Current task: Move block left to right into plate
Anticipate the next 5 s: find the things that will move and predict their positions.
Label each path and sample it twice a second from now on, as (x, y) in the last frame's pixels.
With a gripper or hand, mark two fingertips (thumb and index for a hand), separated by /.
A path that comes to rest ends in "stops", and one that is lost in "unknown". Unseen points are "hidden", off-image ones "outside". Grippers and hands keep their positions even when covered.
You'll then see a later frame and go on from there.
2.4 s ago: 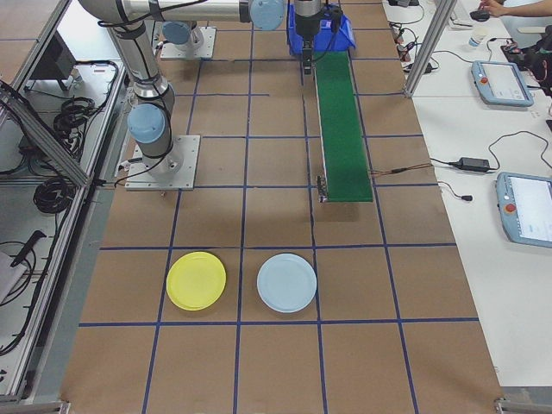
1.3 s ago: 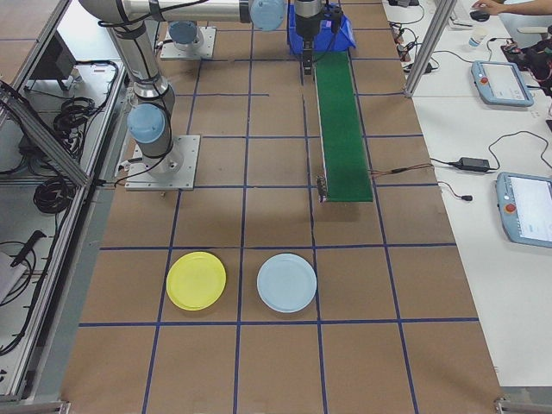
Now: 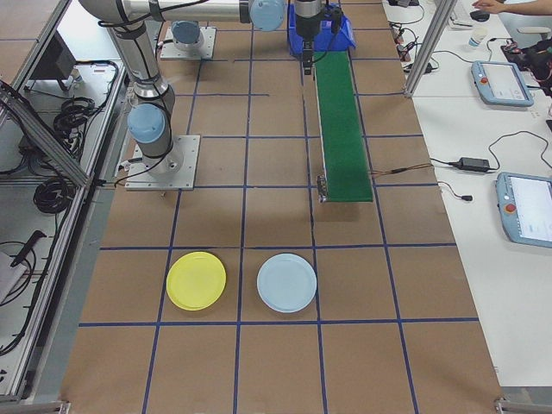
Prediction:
robot's left gripper: outside/(310, 8) (311, 8)/(307, 17) (314, 14)/(309, 23) (316, 18)/(311, 28) (315, 23)/(310, 32) (312, 29)/(312, 31) (318, 16)/(318, 16) outside (328, 18)/(328, 19) (333, 38)/(329, 48) (333, 35)/(329, 46)

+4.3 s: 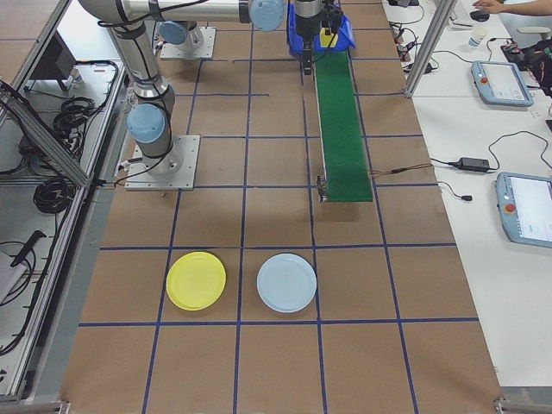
yellow block: (328, 38) (329, 46) (330, 54) (331, 62) (332, 67) (333, 72) (334, 77) (335, 83) (336, 89) (337, 94) (337, 100)
robot's left gripper: (331, 37)/(331, 39) (333, 39)/(329, 50) (330, 27)/(327, 39) (325, 10)/(323, 23) outside/(322, 11) outside/(322, 10) (328, 8)/(326, 20) (336, 14)/(334, 25) (336, 21)/(334, 31) (334, 32)/(333, 33) (336, 17)/(336, 18)
robot's right gripper: (310, 58)/(308, 75) (310, 58)/(308, 75) (310, 57)/(308, 75) (310, 57)/(309, 75) (311, 58)/(309, 75) (311, 58)/(309, 75) (312, 62)/(311, 80) (317, 78)/(317, 95) (335, 113)/(335, 132) (354, 130)/(355, 149) (356, 126)/(355, 147)

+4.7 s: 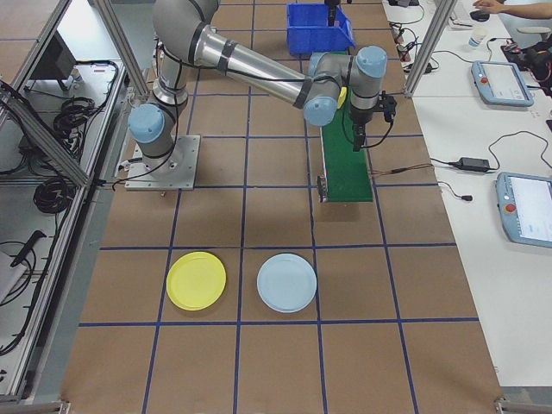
yellow block: (337, 97) (338, 102) (338, 108) (338, 114) (339, 121) (340, 127) (340, 134) (341, 138) (341, 143) (340, 149) (322, 176)
purple block: hidden hidden (332, 18) (332, 31) (333, 48) (334, 54) (334, 59) (335, 64) hidden hidden hidden
human hand on the right: (480, 9)/(473, 5) (480, 9)/(473, 5) (480, 9)/(473, 5) (481, 9)/(474, 5) (484, 9)/(477, 5) (496, 19)/(489, 16) (508, 28)/(502, 26) (511, 31)/(505, 29) stops
robot's left gripper: (334, 29)/(334, 31) (336, 7)/(336, 8) (334, 13)/(334, 15) (335, 36)/(334, 38) (336, 42)/(333, 53) (336, 30)/(332, 42) (325, 11)/(322, 24) outside/(306, 2) outside stops
robot's right gripper: (356, 130)/(356, 150) (355, 126)/(354, 146) (354, 126)/(353, 147) (354, 126)/(353, 147) (355, 125)/(353, 146) (354, 122)/(348, 142) (353, 120)/(346, 140) (355, 125)/(348, 145) (348, 137)/(345, 147) (346, 144)/(343, 152) (330, 174)/(329, 183)

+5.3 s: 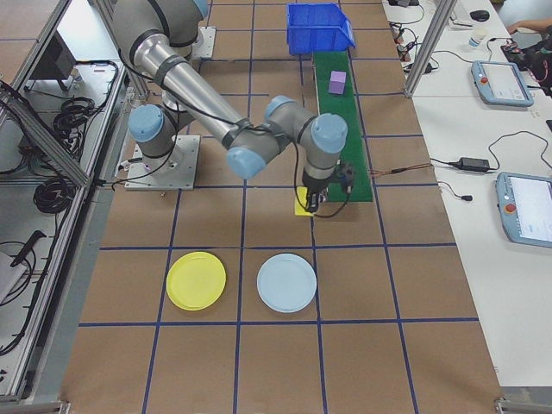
yellow block: (304, 201) (245, 245) (185, 289) (192, 287) (198, 285) stops
purple block: (337, 83) (338, 88) (339, 93) (340, 99) (341, 105) (342, 110) hidden hidden hidden hidden (345, 142)
robot's right gripper: (295, 212)/(295, 222) (217, 268)/(214, 281) (194, 272)/(191, 288) (196, 264)/(191, 294) (200, 266)/(195, 296) (227, 264)/(227, 295) (297, 219)/(303, 246) (332, 157)/(338, 180) (341, 122)/(342, 144) (349, 124)/(349, 145) (356, 129)/(355, 149)

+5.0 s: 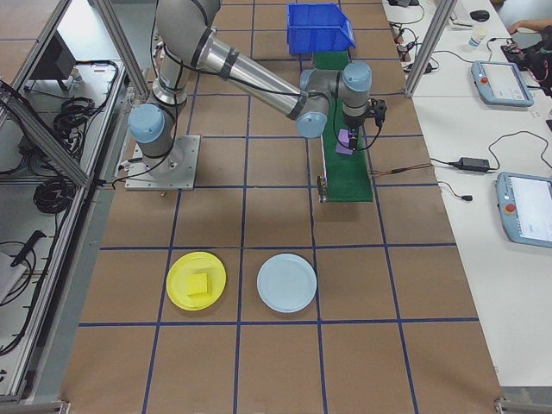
purple block: (345, 142) (346, 147) (347, 151) (327, 193) (308, 235) (290, 272) (280, 279) stops
human hand on the right: (513, 32)/(508, 31) (521, 26)/(515, 24) (528, 20)/(522, 17) outside outside outside outside outside outside outside outside
robot's right gripper: (356, 129)/(355, 149) (350, 141)/(349, 158) (347, 150)/(347, 159) (350, 175)/(350, 185) (322, 229)/(323, 241) (288, 263)/(290, 284) (282, 265)/(285, 293) (284, 262)/(287, 291) (283, 207)/(288, 235) (293, 134)/(294, 158) (302, 80)/(298, 99)

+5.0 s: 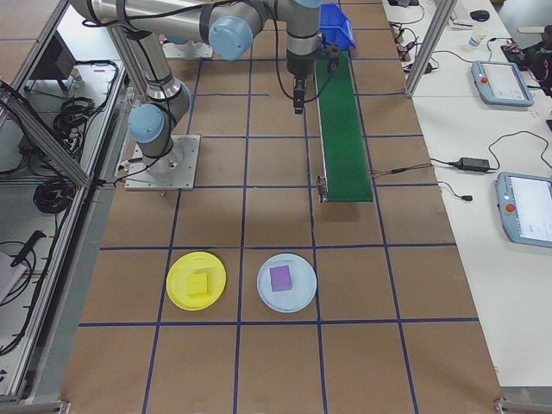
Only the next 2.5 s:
robot's right gripper: (302, 80)/(298, 99) (296, 55)/(290, 71) stops

